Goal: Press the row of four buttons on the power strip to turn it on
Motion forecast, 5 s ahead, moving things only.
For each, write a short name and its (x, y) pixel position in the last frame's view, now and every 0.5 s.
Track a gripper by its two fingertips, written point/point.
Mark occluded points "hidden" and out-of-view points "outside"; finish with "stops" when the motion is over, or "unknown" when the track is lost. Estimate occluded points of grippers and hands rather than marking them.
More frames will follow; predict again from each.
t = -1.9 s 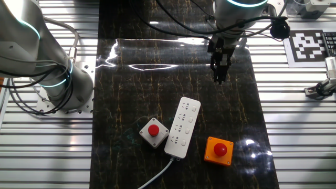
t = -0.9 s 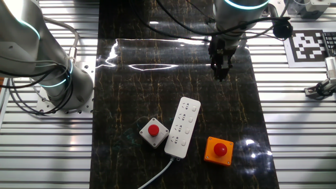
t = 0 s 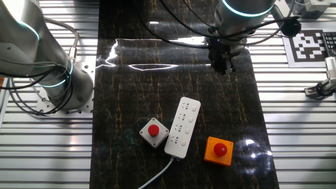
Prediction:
black robot gripper: (218, 73)/(223, 75) (222, 77)/(226, 79) (213, 94)/(218, 96) (202, 109)/(206, 111) (195, 114)/(199, 116) (193, 115)/(196, 117) (190, 115)/(194, 117) (187, 114)/(191, 116) (187, 123)/(191, 124) (186, 130)/(189, 131) (185, 137)/(188, 138)

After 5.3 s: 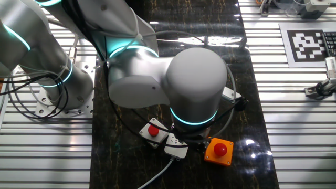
black robot gripper: (185, 141)/(187, 142) (184, 142)/(187, 143) (184, 143)/(186, 144) (184, 143)/(186, 144) (185, 138)/(188, 139) (187, 133)/(190, 134) (187, 132)/(190, 133) (186, 131)/(189, 132) (187, 128)/(189, 129) (188, 123)/(191, 123) (189, 121)/(192, 122)

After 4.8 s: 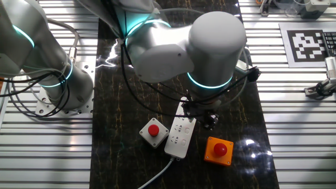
black robot gripper: (190, 121)/(192, 122) (189, 121)/(191, 122) (189, 121)/(191, 121) (190, 117)/(192, 118) (192, 113)/(194, 113) (193, 110)/(195, 110) stops

